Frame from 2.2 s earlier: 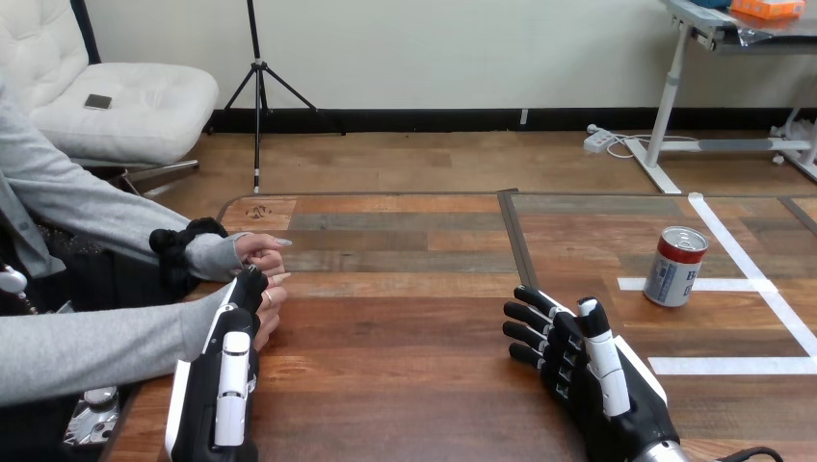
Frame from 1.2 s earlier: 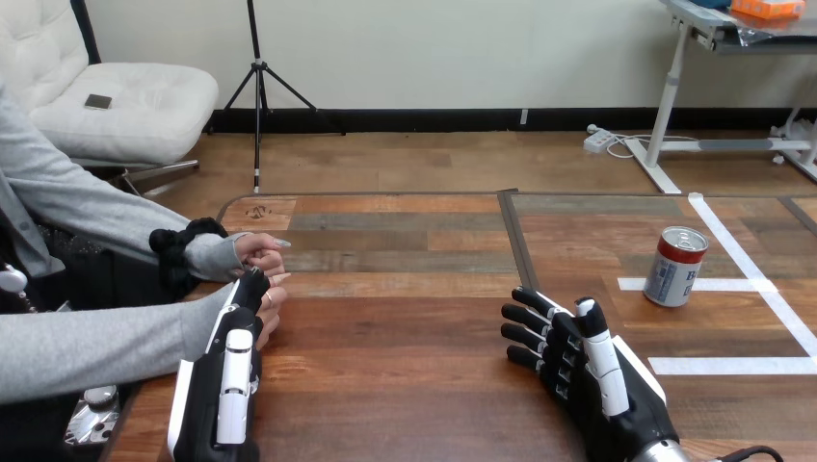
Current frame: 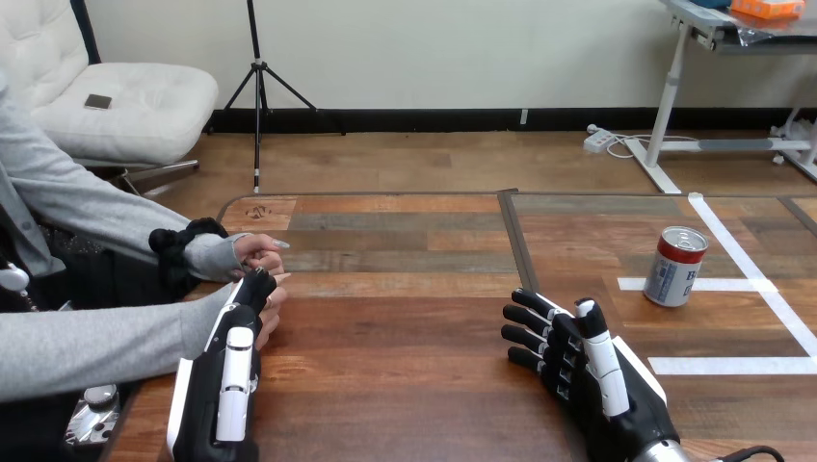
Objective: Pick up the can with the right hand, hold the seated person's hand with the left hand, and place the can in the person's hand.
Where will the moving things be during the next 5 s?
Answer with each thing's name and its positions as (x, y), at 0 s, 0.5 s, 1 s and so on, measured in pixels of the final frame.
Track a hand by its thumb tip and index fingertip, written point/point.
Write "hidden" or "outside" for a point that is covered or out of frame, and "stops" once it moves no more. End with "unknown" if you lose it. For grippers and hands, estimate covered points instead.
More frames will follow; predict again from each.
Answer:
left robot hand: (245, 308)/(260, 268) (248, 307)/(261, 268) (252, 302)/(265, 265) (253, 303)/(268, 267) (255, 303)/(271, 267) (257, 303)/(275, 266) (259, 303)/(278, 266) (259, 304)/(280, 266) (259, 305)/(282, 267) (266, 307)/(290, 267) (263, 301)/(291, 258)
right robot hand: (585, 304)/(513, 295) (585, 300)/(512, 292) (593, 281)/(518, 274) (615, 235)/(535, 228) (640, 178)/(561, 169) (665, 118)/(591, 106) (685, 80)/(619, 69) (695, 76)/(645, 74) (706, 73)/(670, 78) (718, 73)/(699, 84) (721, 79)/(712, 95)

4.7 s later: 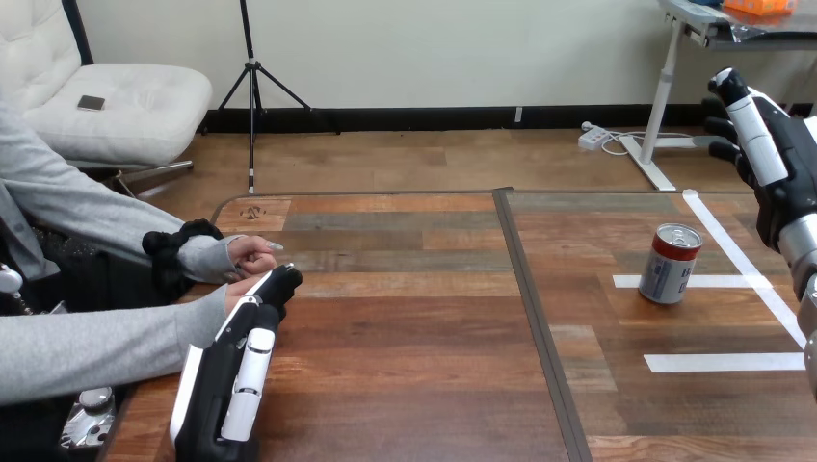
silver and red drink can: (673, 265) (673, 265) (673, 265) (673, 265) (673, 265) (673, 265) (673, 265) (671, 265) (666, 264) (663, 264) (655, 265)
left robot hand: (269, 308)/(294, 267) (259, 296)/(288, 251) (249, 274)/(282, 231) (255, 268)/(291, 230) (259, 266)/(297, 226) (255, 257)/(296, 214) (253, 258)/(298, 214) (250, 261)/(298, 217) (250, 262)/(299, 219) (253, 263)/(305, 221) (253, 263)/(306, 222)
right robot hand: (723, 73)/(710, 86) (720, 83)/(714, 102) (717, 92)/(715, 111) (702, 121)/(731, 135) (688, 143)/(731, 149) (673, 165)/(726, 159) (656, 185)/(715, 169) (638, 205)/(698, 185) (625, 225)/(688, 202) (619, 239)/(688, 213) (610, 248)/(680, 219)

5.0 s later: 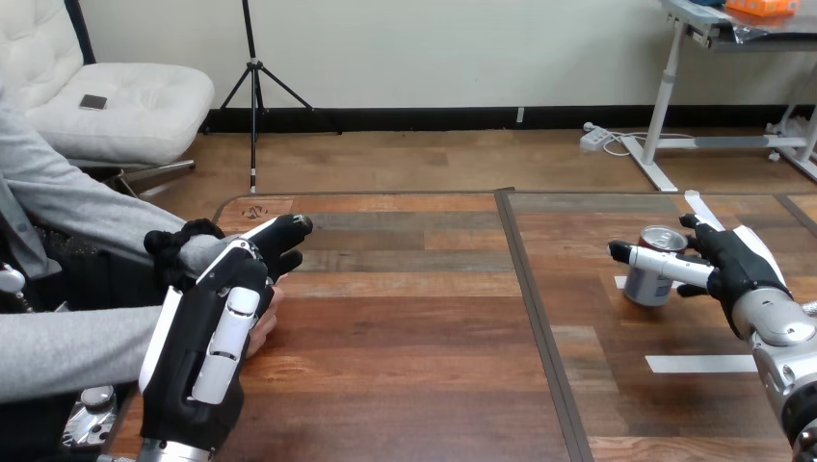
silver and red drink can: (655, 265) (631, 272) (627, 273) (624, 274) (623, 274) (622, 274) (621, 274) (621, 274) (617, 276) stops
right robot hand: (610, 248)/(680, 219) (611, 254)/(682, 223) (610, 257)/(679, 225) (609, 261)/(676, 226) (608, 262)/(678, 226) (606, 262)/(679, 226) (601, 264)/(675, 228) (598, 268)/(671, 229) (592, 273)/(664, 231) (582, 280)/(654, 235) (578, 285)/(648, 237)

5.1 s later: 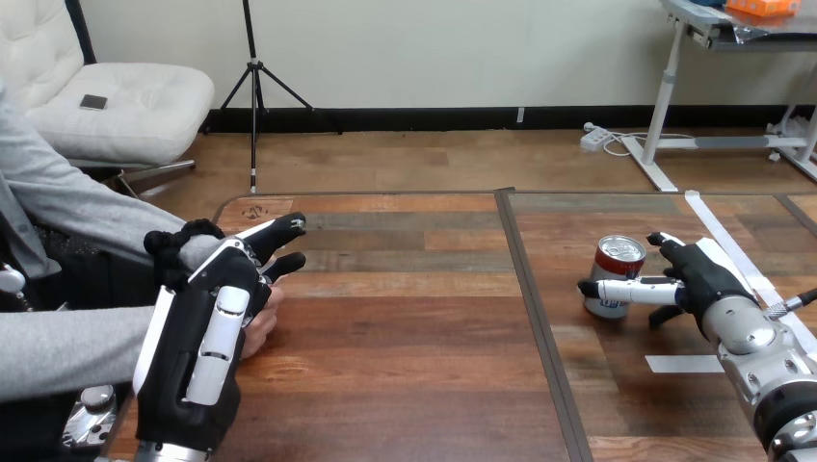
silver and red drink can: (614, 277) (614, 277) (614, 277) (614, 277) (614, 277) (611, 279) (608, 282) (604, 286) (603, 289) stops
left robot hand: (243, 263)/(303, 222) (240, 265)/(303, 225) (234, 264)/(297, 223) (230, 268)/(292, 227) (231, 272)/(295, 236) (233, 273)/(298, 243) (235, 274)/(302, 250) stops
right robot hand: (578, 286)/(647, 237) (576, 291)/(637, 237) (568, 288)/(627, 235) (566, 290)/(620, 236) (567, 285)/(617, 236) (569, 286)/(614, 238) (570, 288)/(611, 240) (574, 284)/(606, 243) (576, 282)/(605, 247) stops

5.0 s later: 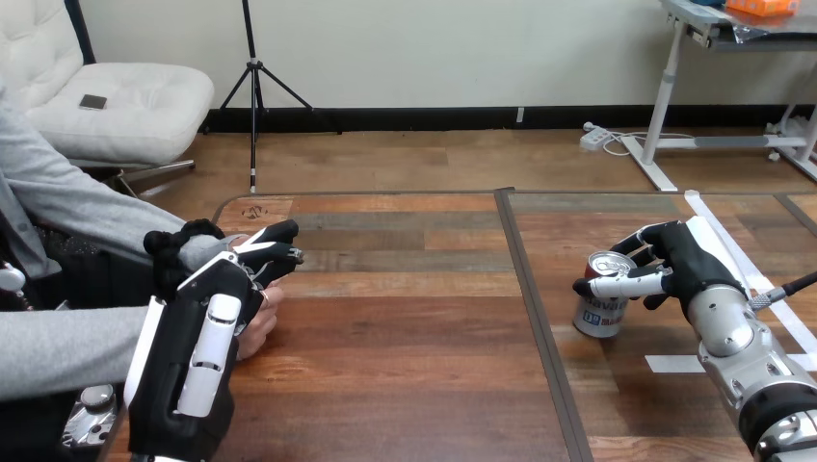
silver and red drink can: (604, 295) (601, 296) (595, 296) (593, 292) (593, 286) (588, 280) (585, 274) (587, 270) (590, 270) stops
left robot hand: (231, 272)/(301, 257) (232, 272)/(303, 258) (231, 272)/(303, 260) (232, 272)/(303, 262) (230, 271)/(301, 263) (234, 270)/(299, 263) (240, 265)/(294, 253) (251, 265)/(283, 229) (267, 276)/(267, 201) (283, 287)/(251, 174) (294, 304)/(245, 169)
right robot hand: (573, 286)/(610, 250) (572, 289)/(606, 251) (567, 290)/(600, 251) (564, 290)/(595, 248) (564, 284)/(594, 241) (560, 280)/(587, 236) (557, 275)/(584, 230) (559, 272)/(585, 226) (561, 271)/(588, 225) stops
person's left hand (farther): (281, 246)/(269, 258) (281, 246)/(269, 258) (281, 246)/(269, 258) (281, 246)/(269, 258) (281, 246)/(269, 258) (281, 246)/(268, 258) (281, 246)/(265, 260) (281, 246)/(260, 261) (281, 246)/(256, 262) (282, 246)/(253, 262) (282, 246)/(250, 263)

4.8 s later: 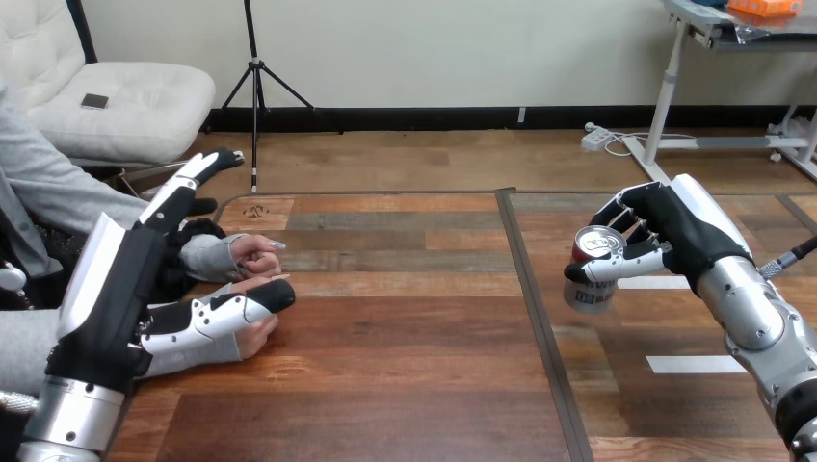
left robot hand: (292, 294)/(241, 157) (297, 319)/(251, 187) (296, 346)/(258, 221) (285, 367)/(256, 253) (270, 374)/(246, 268) (257, 380)/(236, 274) (244, 387)/(226, 281) (233, 392)/(217, 287) (223, 396)/(210, 292) (218, 399)/(207, 297) (211, 404)/(206, 297)
person's right hand (nearer): (287, 276)/(266, 304) (288, 289)/(263, 311) (291, 298)/(263, 316) (295, 298)/(265, 317) stops

